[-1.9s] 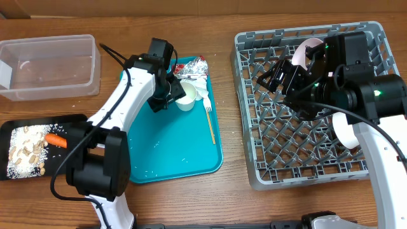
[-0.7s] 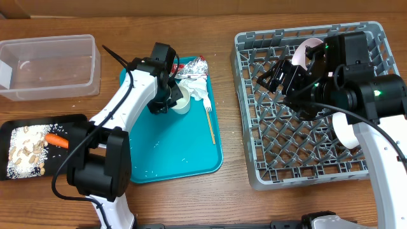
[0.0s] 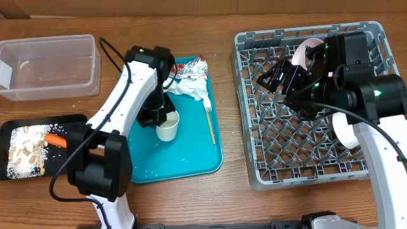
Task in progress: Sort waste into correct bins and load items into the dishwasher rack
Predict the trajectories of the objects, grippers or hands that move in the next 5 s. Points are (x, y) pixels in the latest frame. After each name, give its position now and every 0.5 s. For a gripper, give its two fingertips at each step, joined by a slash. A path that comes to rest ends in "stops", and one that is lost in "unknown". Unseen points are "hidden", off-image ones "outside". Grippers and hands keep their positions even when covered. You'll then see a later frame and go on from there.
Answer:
robot's left gripper: (155, 128)/(156, 128) (157, 131)/(157, 131) (151, 134)/(151, 134) (161, 138)/(161, 138) (159, 136)/(159, 136) (156, 137)/(160, 135) (148, 133)/(161, 126) (85, 133)/(114, 107) (59, 151)/(79, 118) (50, 160)/(64, 123) (40, 166)/(56, 129)
robot's right gripper: (259, 82)/(284, 100) (259, 82)/(284, 100) (259, 82)/(284, 100) (259, 82)/(284, 100) (259, 82)/(284, 100) (259, 82)/(284, 100) (259, 82)/(284, 100) (259, 82)/(284, 100) (256, 78)/(281, 97) (198, 108)/(230, 116) (171, 133)/(201, 135)

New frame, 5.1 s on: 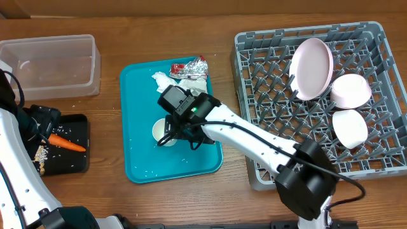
white cup: (165, 132) (165, 132) (177, 135) hidden hidden hidden (177, 132) hidden (175, 134) (174, 132) (173, 130)
robot's left gripper: (40, 166)/(55, 129) (39, 166)/(55, 129) (39, 166)/(55, 130) (39, 166)/(55, 130) (39, 166)/(55, 130) (39, 166)/(55, 130) (39, 166)/(55, 130) (39, 166)/(55, 130) (39, 166)/(55, 130) (39, 166)/(55, 129) (50, 161)/(64, 125)
robot's right gripper: (172, 134)/(201, 136) (174, 136)/(200, 138) (191, 137)/(195, 138) (205, 123)/(206, 123) (200, 127)/(200, 127) (187, 135)/(190, 135) (175, 147)/(188, 148) (170, 145)/(185, 146) (177, 112)/(208, 113) (181, 105)/(212, 107) (211, 91)/(240, 99)

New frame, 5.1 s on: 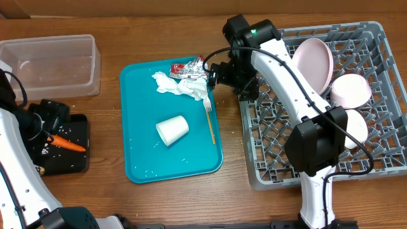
white cup: (172, 130) (171, 129) (171, 128) (171, 128) (171, 128) (171, 128) (171, 128) (173, 126) (178, 122) (181, 119) hidden
red and silver foil wrapper: (190, 69) (190, 69) (190, 69) (190, 69) (190, 69) (190, 69) (190, 69) (190, 69) (190, 69) (187, 66) (183, 63)
robot's left gripper: (55, 157)/(70, 121) (89, 131)/(109, 102) (118, 125)/(141, 106) (114, 139)/(140, 122) (80, 115)/(106, 91) (69, 122)/(94, 97) (46, 141)/(64, 109) stops
robot's right gripper: (210, 91)/(240, 99) (209, 90)/(238, 97) (226, 87)/(255, 97) (225, 90)/(250, 97) (185, 119)/(214, 114) (151, 133)/(183, 125) (159, 136)/(187, 130) (165, 135)/(191, 130) (170, 128)/(191, 125) (187, 113)/(201, 112) (214, 107)/(215, 107)

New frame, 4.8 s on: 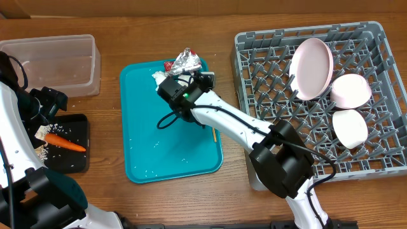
white cup: hidden hidden (172, 131) (166, 142) (166, 142) hidden hidden hidden hidden hidden hidden
robot's left gripper: (46, 143)/(65, 111) (46, 142)/(65, 111) (46, 143)/(65, 111) (46, 143)/(66, 112) (46, 143)/(65, 111) (40, 147)/(57, 114) (37, 160)/(51, 128) (42, 157)/(54, 125) (39, 152)/(50, 119) stops
robot's right gripper: (209, 105)/(215, 105) (213, 109)/(213, 109) (186, 129)/(186, 129) (180, 133)/(188, 132) (181, 134)/(186, 133) (148, 161)/(171, 148) (146, 159)/(168, 142) (142, 156)/(164, 138) (141, 155)/(163, 138) (140, 155)/(162, 141) (144, 152)/(166, 139)

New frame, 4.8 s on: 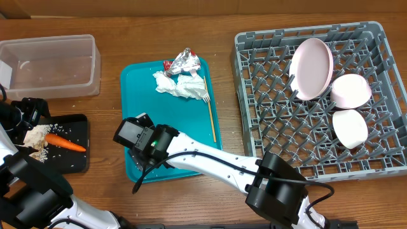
robot's left gripper: (38, 151)/(49, 118) (38, 151)/(49, 118) (38, 151)/(49, 118) (38, 151)/(49, 118) (36, 148)/(47, 116) (36, 148)/(48, 115) (31, 139)/(40, 106) (50, 145)/(57, 111) (101, 119)/(124, 98) (123, 117)/(150, 105) (118, 134)/(148, 126)
robot's right gripper: (142, 156)/(164, 142) (145, 149)/(168, 137) (147, 149)/(168, 138) (149, 150)/(168, 141) (158, 129)/(180, 121) (221, 99)/(252, 102) (245, 96)/(281, 105) (282, 84)/(316, 99) (284, 75)/(316, 91) stops

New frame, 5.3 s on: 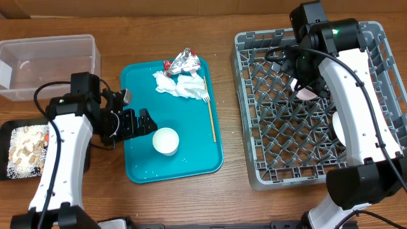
white cup: (166, 142) (166, 142) (168, 141) (172, 137) (172, 126) (168, 110) (164, 95) (157, 87) (159, 82) (175, 79) (189, 76)
robot's left gripper: (131, 136)/(156, 127) (143, 140)/(161, 134) (147, 147)/(158, 144) (157, 141)/(157, 141) (168, 116)/(168, 116) (167, 99)/(167, 99) (164, 96)/(164, 96) (147, 85)/(147, 85) (156, 82)/(156, 82) (175, 82)/(175, 82) (191, 80)/(191, 80)
robot's right gripper: (283, 72)/(315, 88) (283, 72)/(315, 89) (283, 72)/(315, 88) (283, 72)/(315, 88) (283, 71)/(315, 88) (245, 61)/(272, 78) (223, 63)/(241, 79) (223, 66)/(239, 80) (212, 68)/(217, 81) (205, 70)/(208, 81) (192, 72)/(196, 82)

